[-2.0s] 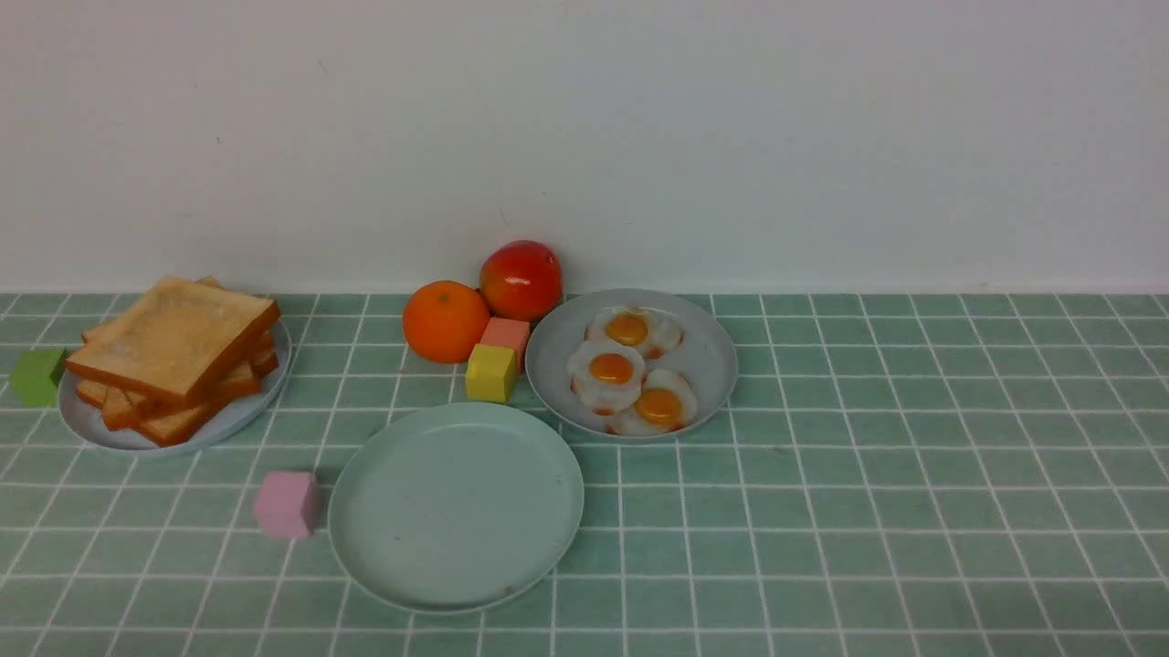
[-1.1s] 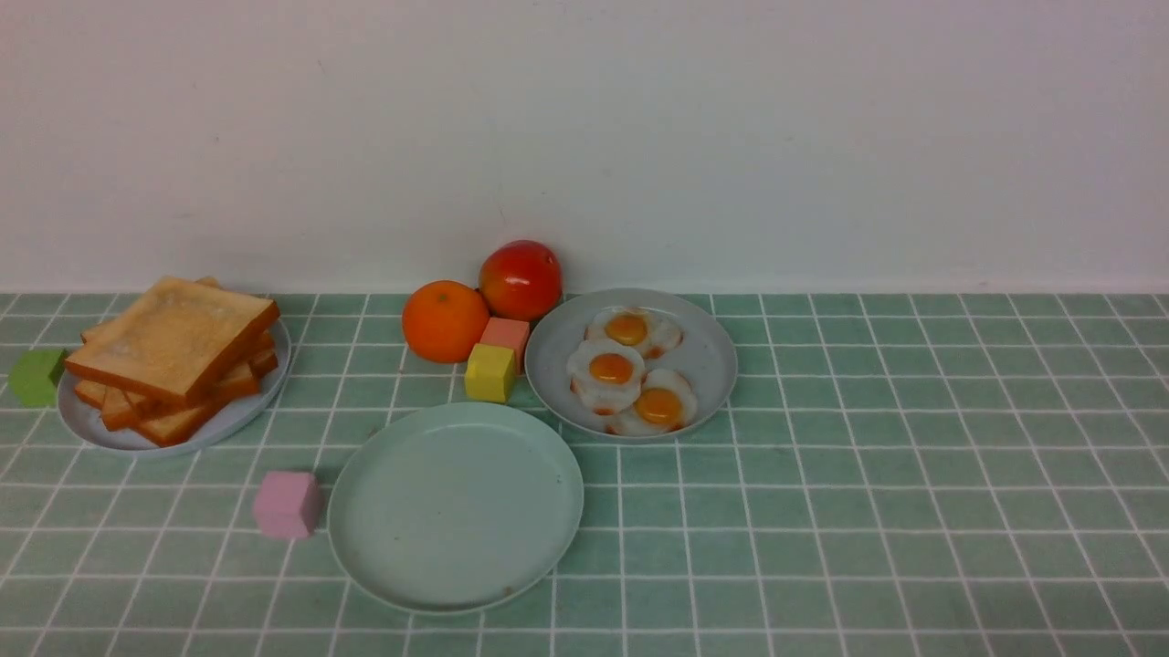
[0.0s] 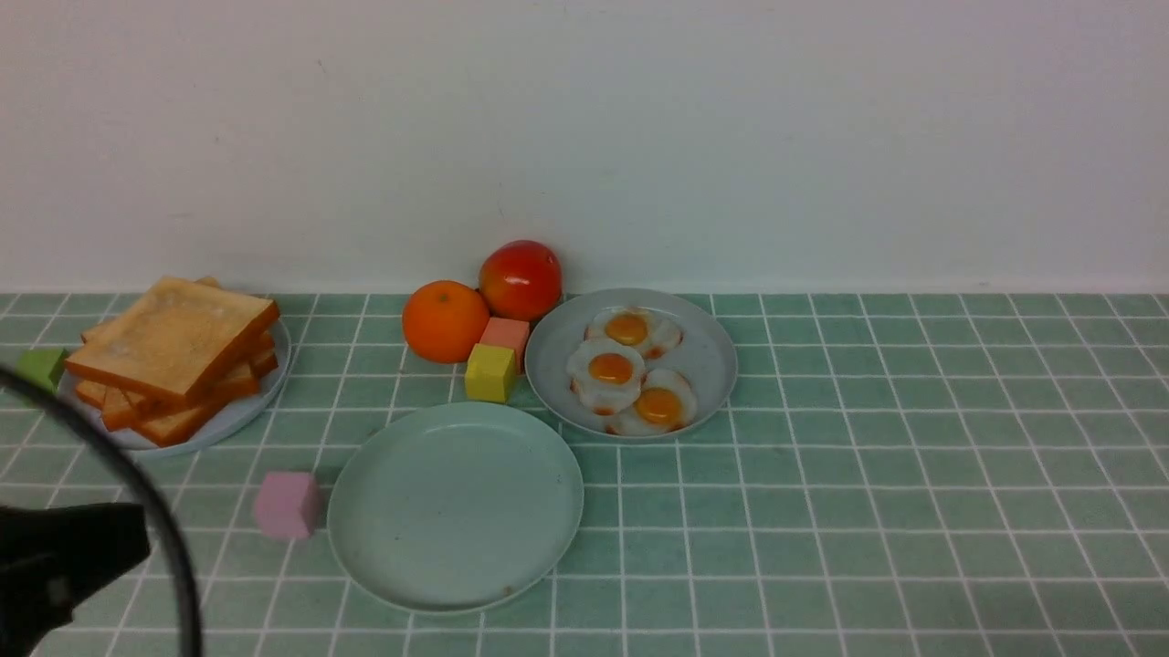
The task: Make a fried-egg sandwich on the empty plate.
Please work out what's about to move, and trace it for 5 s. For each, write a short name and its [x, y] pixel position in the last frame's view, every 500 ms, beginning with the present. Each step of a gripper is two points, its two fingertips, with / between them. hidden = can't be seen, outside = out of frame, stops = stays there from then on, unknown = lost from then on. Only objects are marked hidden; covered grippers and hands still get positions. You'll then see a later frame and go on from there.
toast slice: [173, 339] [173, 339] [173, 339] [173, 340] [169, 344] [159, 348] [331, 417] [465, 492] [464, 502] stops
robot's left gripper: [94, 541]/[130, 537] [242, 586]/[270, 591] [260, 426]/[260, 426] [213, 313]/[225, 317] [204, 342]/[257, 368] [211, 351]/[222, 356] [311, 340]/[323, 345] [508, 504]/[517, 514] [482, 481]/[520, 523] [450, 242]/[462, 247] [190, 472]/[190, 472]
robot's right gripper: outside outside outside outside outside outside outside outside outside [931, 447]/[964, 444] [686, 376]/[712, 376]

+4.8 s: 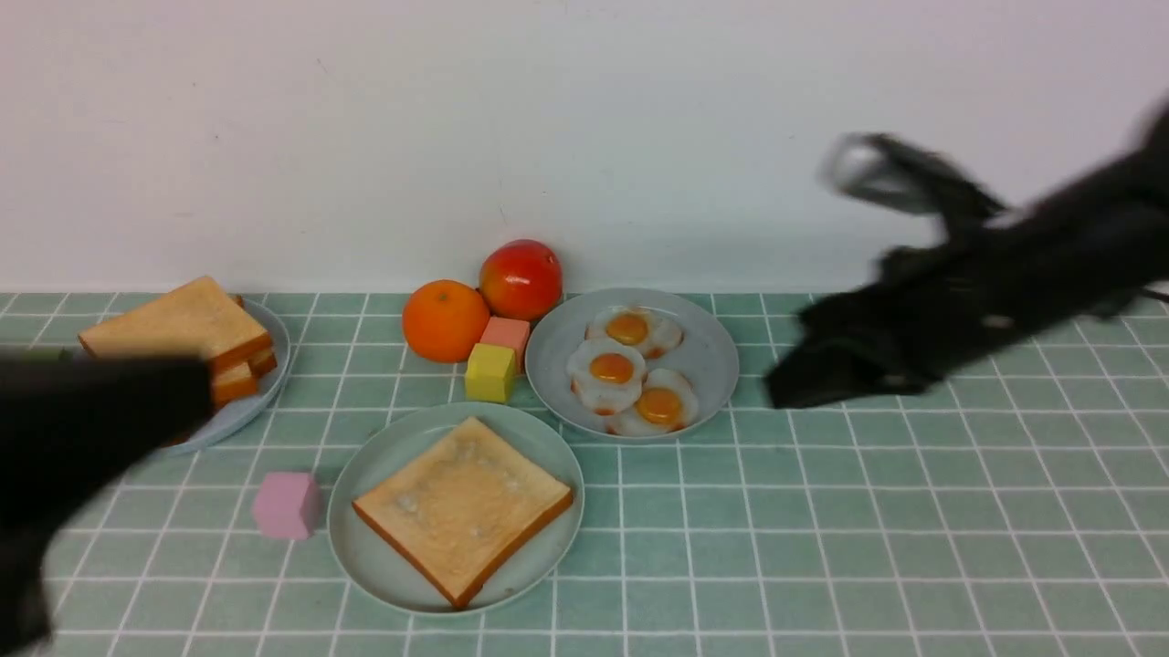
fried egg: [606, 372] [606, 372] [606, 372] [604, 373] [601, 374] [599, 376] [589, 384] [582, 381] [569, 372] [496, 451] [458, 512]
robot's left gripper: [209, 387]/[209, 387] [199, 452]/[199, 452] [234, 461]/[234, 461] [238, 462]/[238, 462] [238, 462]/[238, 462] [237, 462]/[238, 462] [237, 461]/[238, 462] [237, 461]/[239, 462] [224, 468]/[226, 469] [184, 473]/[188, 475] [182, 471]/[188, 474]
robot's right gripper: [769, 397]/[791, 397] [636, 350]/[676, 354] [608, 355]/[648, 361] [610, 357]/[649, 363] [600, 355]/[639, 363] [600, 358]/[638, 366] [606, 363]/[629, 368] [610, 374]/[615, 376] [641, 316]/[645, 316] [475, 467]/[480, 465] [475, 465]/[491, 460]

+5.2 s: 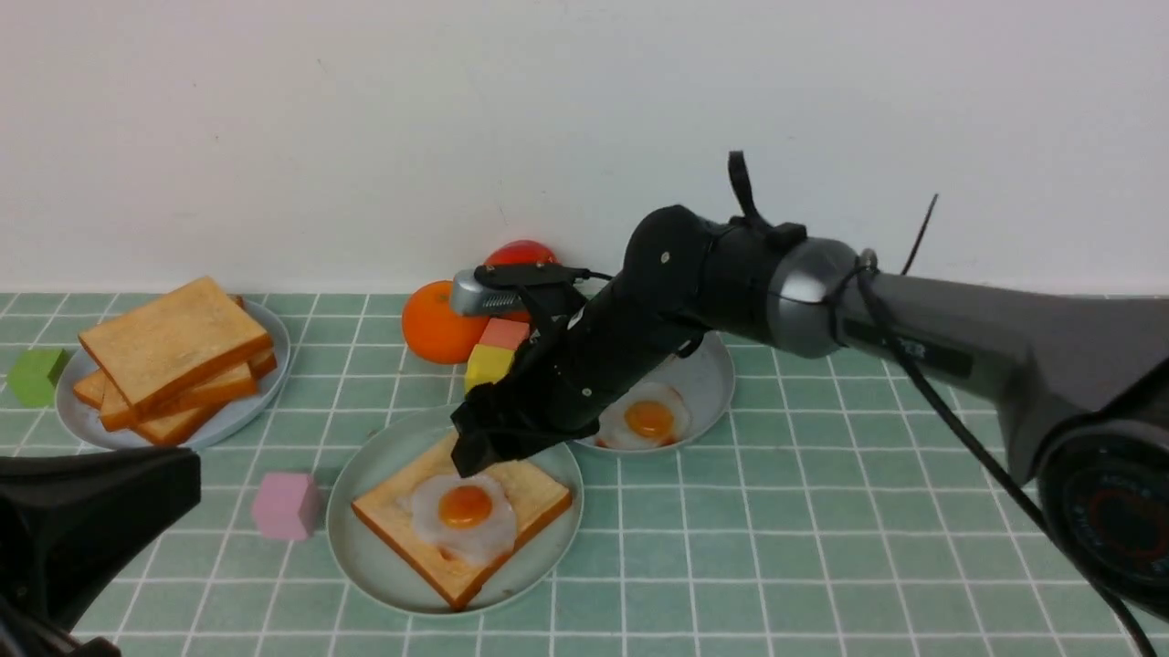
toast slice: [175, 343] [175, 343] [175, 343] [175, 343] [170, 349] [199, 333] [288, 337] [378, 417] [468, 496] stops
robot's left gripper: [181, 472]/[188, 475] [295, 577]/[295, 577] [293, 392]/[293, 392] [164, 328]/[187, 339] [166, 374]/[206, 398] [165, 365]/[175, 370] [418, 458]/[428, 466] [484, 521]/[493, 531] [478, 515]/[509, 542] [516, 402]/[549, 419] [213, 553]/[213, 553]
robot's right gripper: [461, 464]/[506, 450] [665, 308]/[670, 306] [973, 399]/[978, 395] [1139, 484]/[1146, 477] [1120, 479]/[1128, 471] [1121, 504]/[1130, 495] outside outside outside outside outside

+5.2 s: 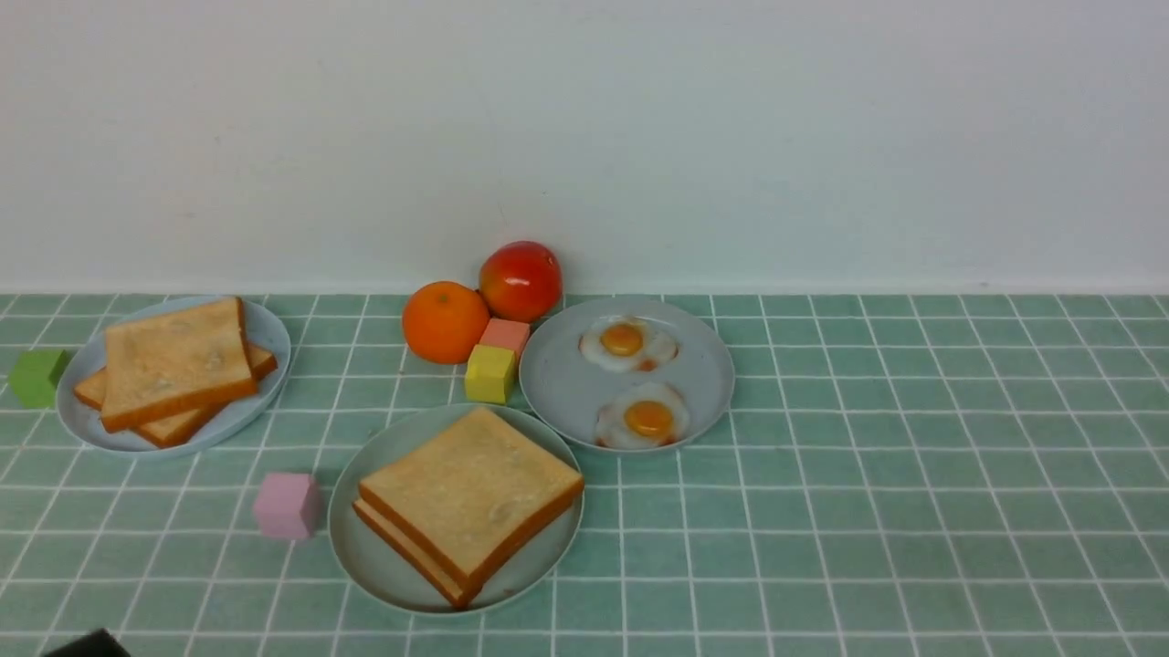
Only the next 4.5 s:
robot's left gripper: [125, 655]/[125, 655] outside outside outside outside outside outside outside stops

